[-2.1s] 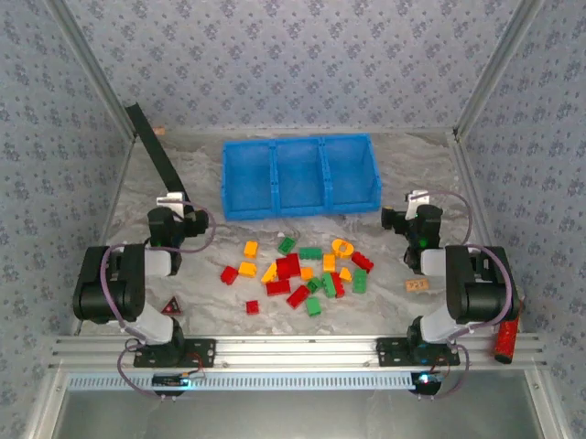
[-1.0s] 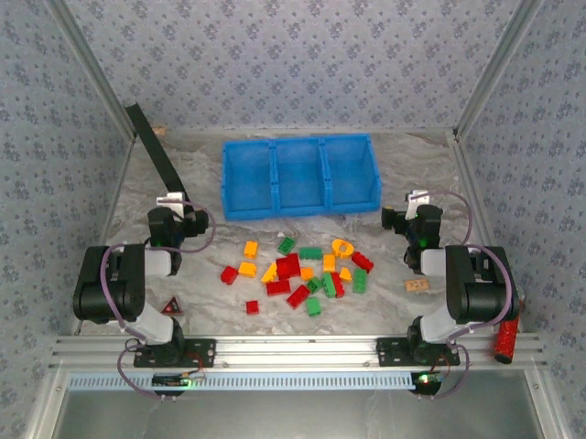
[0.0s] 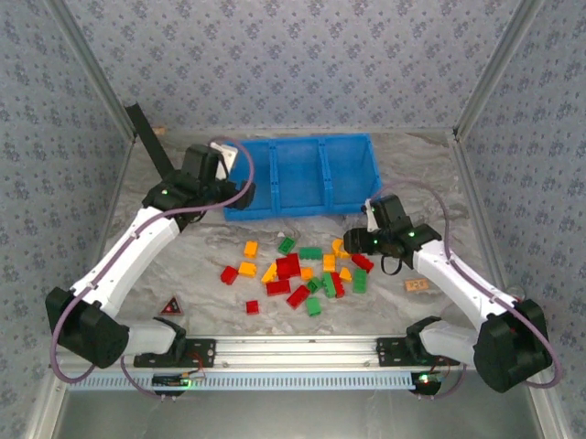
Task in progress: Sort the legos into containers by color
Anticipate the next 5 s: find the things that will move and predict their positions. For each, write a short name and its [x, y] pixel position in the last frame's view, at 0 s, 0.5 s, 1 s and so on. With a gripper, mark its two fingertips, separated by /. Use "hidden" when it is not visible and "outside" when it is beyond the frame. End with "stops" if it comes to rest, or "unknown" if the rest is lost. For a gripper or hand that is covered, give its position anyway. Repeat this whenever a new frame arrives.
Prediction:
long red brick: [363, 262] [363, 262] [363, 262] [363, 262] [367, 255] hidden [344, 180] [343, 184] [342, 187] [340, 190] [340, 193]
robot's left gripper: [213, 177]/[247, 187] [221, 211]/[252, 223] [218, 214]/[249, 226] [216, 219]/[247, 231] [206, 244]/[239, 251] [205, 278]/[235, 277] [210, 280]/[240, 279] [216, 277]/[237, 278] [225, 274]/[235, 275] [250, 228]/[260, 229] [324, 172]/[334, 175]
robot's right gripper: [349, 242]/[368, 241] [353, 261]/[373, 261] [356, 263]/[374, 263] [360, 264]/[368, 264] [362, 245]/[369, 245] [340, 188]/[347, 188] [342, 182]/[348, 182] [339, 185]/[347, 185] [339, 191]/[352, 190] [351, 213]/[367, 213] [356, 253]/[373, 254]

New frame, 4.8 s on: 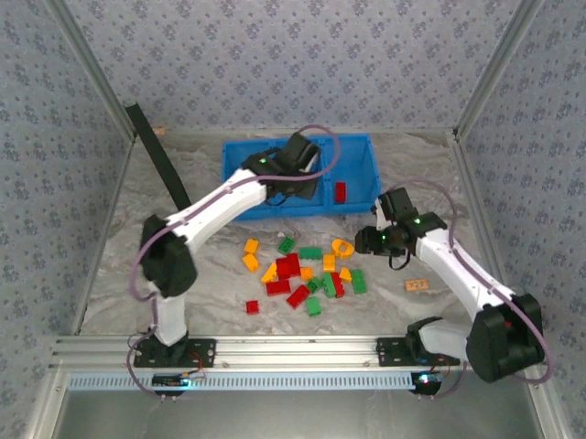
yellow ring-shaped piece: [342, 248] [342, 248] [342, 248] [342, 248] [341, 249] [339, 250] [335, 256] [343, 257] [346, 259] [346, 220] [317, 186]
robot's left gripper: [299, 183]/[309, 186] [349, 167]/[358, 171] [350, 186]/[359, 189] [349, 184]/[369, 190] [358, 168]/[378, 175] [346, 169]/[365, 177] [322, 171]/[342, 178] [292, 155]/[315, 163] [254, 166]/[279, 172] [213, 216]/[239, 219] [214, 261]/[238, 259]
robot's right gripper: [359, 246]/[376, 247] [351, 259]/[368, 260] [342, 256]/[362, 255] [337, 247]/[360, 247] [330, 242]/[355, 242] [321, 242]/[345, 241] [318, 249]/[339, 246] [332, 249]/[349, 249] [339, 250]/[348, 250] [338, 208]/[348, 207] [307, 173]/[317, 171]

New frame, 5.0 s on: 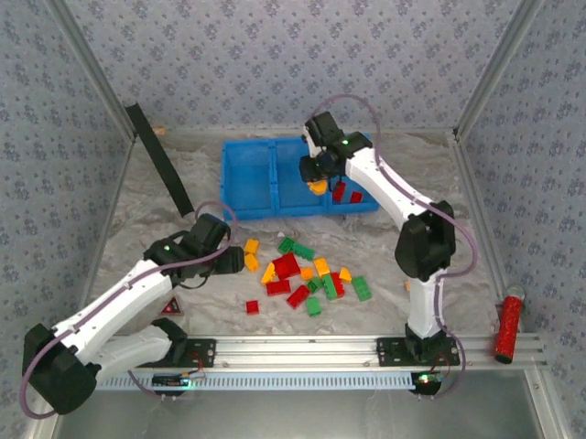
yellow ring-shaped piece: [317, 186] [308, 191] [299, 196] stops
small yellow brick: [251, 262] [251, 262] [251, 262] [250, 262] hidden hidden hidden hidden [312, 197] stops
robot's left gripper: [214, 260]/[238, 259] [226, 262]/[248, 257] [233, 265]/[255, 260] [239, 264]/[259, 258] [242, 264]/[251, 262] [261, 222]/[271, 221] [299, 185]/[309, 185] [306, 187]/[317, 187] [301, 189]/[318, 189] [304, 163]/[323, 164] [249, 184]/[270, 184]
robot's right gripper: [308, 174]/[317, 172] [293, 183]/[301, 181] [289, 188]/[299, 185] [289, 190]/[301, 186] [303, 187]/[318, 182] [349, 254]/[370, 251] [353, 284]/[376, 283] [350, 288]/[373, 288] [351, 293]/[372, 293] [358, 294]/[368, 294] [346, 261]/[355, 260]

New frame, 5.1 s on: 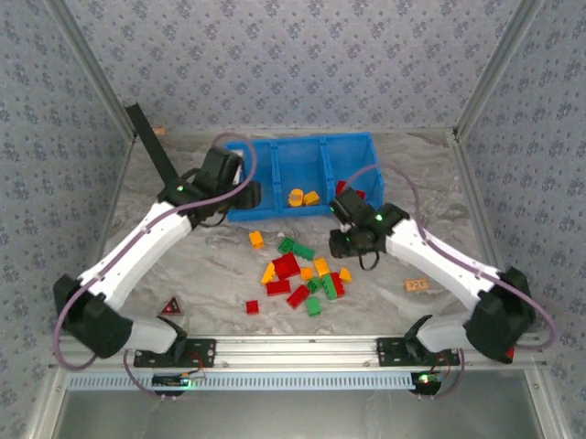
long green brick: hidden [266, 179] [249, 181] hidden hidden [251, 198] hidden [251, 198] [251, 198] hidden hidden
robot's left gripper: [235, 192]/[255, 192] [206, 241]/[228, 238] [207, 263]/[228, 258] [214, 263]/[235, 257] [223, 260]/[243, 253] [236, 246]/[256, 240] [246, 244]/[265, 238] [258, 241]/[266, 239] [275, 224]/[284, 224] [298, 186]/[307, 186] [303, 187]/[313, 188]
robot's right gripper: [337, 249]/[346, 248] [272, 187]/[280, 183] [254, 192]/[260, 187] [252, 200]/[258, 193] [250, 201]/[258, 191] [247, 171]/[256, 160] [319, 184]/[335, 175] [358, 245]/[375, 243] [349, 277]/[369, 284] [346, 271]/[364, 280] [346, 269]/[364, 279]

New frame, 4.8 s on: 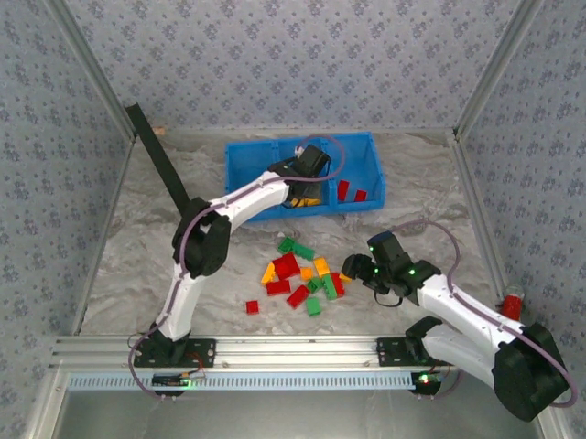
small yellow sloped brick: [345, 274] [345, 274] hidden hidden hidden hidden hidden hidden hidden [308, 181] [308, 181]
robot's left gripper: [303, 187]/[311, 188] [299, 188]/[313, 189] [296, 176]/[311, 177] [287, 174]/[303, 175] [268, 185]/[285, 187] [274, 266]/[291, 267] [307, 296]/[327, 298] [304, 307]/[324, 307] [301, 310]/[319, 310] [305, 311]/[315, 310] [279, 255]/[289, 253]
robot's right gripper: [346, 269]/[364, 278] [345, 269]/[363, 279] [340, 269]/[358, 278] [343, 272]/[356, 278] [345, 266]/[355, 268] [321, 185]/[330, 183] [303, 176]/[311, 173] [302, 183]/[314, 177] [300, 183]/[316, 176] [308, 168]/[324, 161] [344, 216]/[362, 213]

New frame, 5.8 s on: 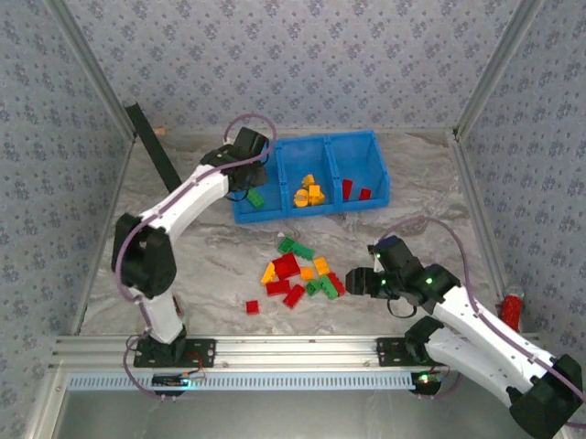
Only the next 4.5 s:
robot's left gripper: [247, 179]/[256, 177] [257, 187]/[265, 184] [254, 190]/[270, 186] [255, 184]/[272, 179] [255, 163]/[274, 157] [251, 161]/[270, 155] [245, 165]/[266, 161] [291, 248]/[313, 248] [310, 278]/[331, 278] [315, 283]/[335, 283]
robot's right gripper: [349, 283]/[368, 285] [345, 280]/[365, 284] [338, 280]/[358, 282] [331, 282]/[350, 282] [331, 278]/[341, 278] [344, 291]/[357, 290] [351, 277]/[358, 277] [371, 198]/[378, 198] [365, 171]/[371, 171] [361, 174]/[368, 173]

